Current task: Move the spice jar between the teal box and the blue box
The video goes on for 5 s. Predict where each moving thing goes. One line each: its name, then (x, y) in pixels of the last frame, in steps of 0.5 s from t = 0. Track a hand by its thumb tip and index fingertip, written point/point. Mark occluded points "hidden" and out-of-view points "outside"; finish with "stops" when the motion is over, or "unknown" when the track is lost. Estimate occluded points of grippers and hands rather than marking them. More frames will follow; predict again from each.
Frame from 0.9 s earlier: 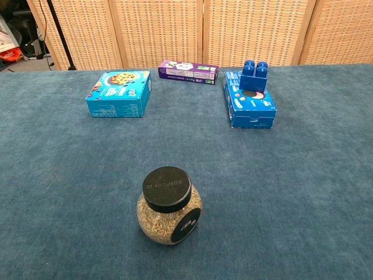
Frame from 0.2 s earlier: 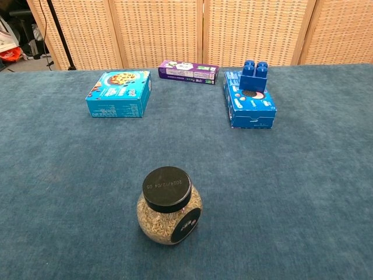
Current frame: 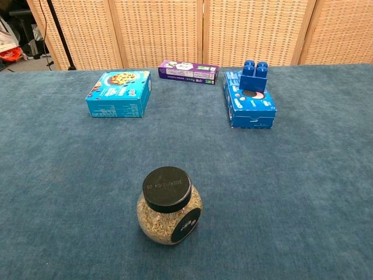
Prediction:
glass spice jar with black lid: (170, 206) (170, 206) (170, 206) (170, 206) (176, 191) (180, 168) (174, 139) (170, 116) (176, 104) (187, 100) (190, 98)
five-fingered robot hand: outside (20, 179)/(89, 141) (68, 215)/(141, 222) (126, 225)/(190, 243) (150, 201)/(202, 213) (160, 170)/(203, 175) (159, 141)/(196, 141) (157, 117)/(189, 113) (166, 105)/(195, 99) (178, 104)/(207, 97) (181, 103)/(211, 97)

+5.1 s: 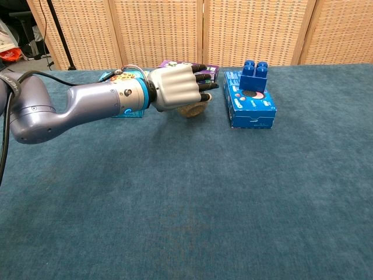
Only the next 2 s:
glass spice jar with black lid: (191, 97) (183, 92) stops
five-fingered robot hand: (181, 103)/(211, 97) (175, 92)/(210, 77) (170, 78)/(223, 36) (34, 94)/(100, 47) outside

